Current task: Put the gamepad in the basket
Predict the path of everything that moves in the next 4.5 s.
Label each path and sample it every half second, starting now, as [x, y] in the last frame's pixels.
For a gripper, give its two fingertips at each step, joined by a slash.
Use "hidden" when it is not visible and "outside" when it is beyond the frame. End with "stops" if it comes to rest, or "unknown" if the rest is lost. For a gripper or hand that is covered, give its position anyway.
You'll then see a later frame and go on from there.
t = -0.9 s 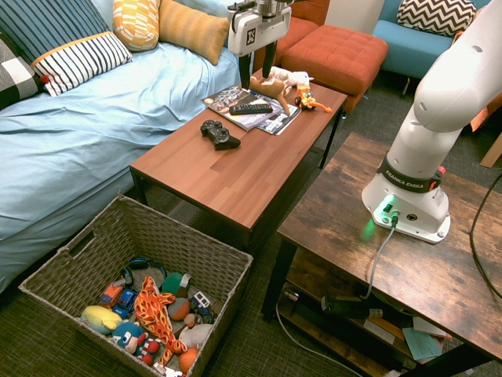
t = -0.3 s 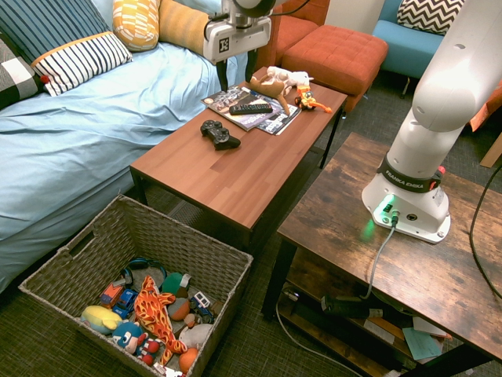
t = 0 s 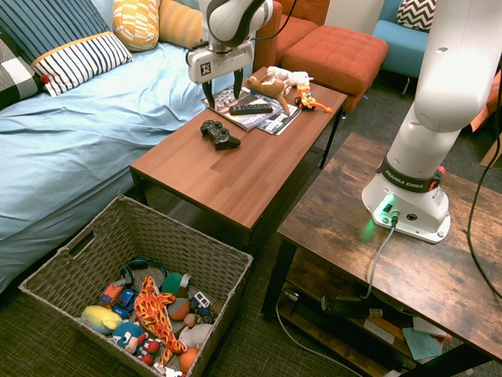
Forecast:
black gamepad: [220, 135] [220, 135] [220, 135] [220, 135] [219, 136] [216, 131] [195, 124] [164, 155] [150, 186] [144, 230]
robot gripper: [213, 108]/[237, 99] [204, 125]/[227, 115] [205, 139]/[227, 130] [205, 140]/[228, 133] [207, 140]/[226, 133] [205, 137]/[222, 130] [183, 132]/[201, 124] [152, 166]/[169, 153] [137, 197]/[155, 184] [131, 238]/[149, 225]

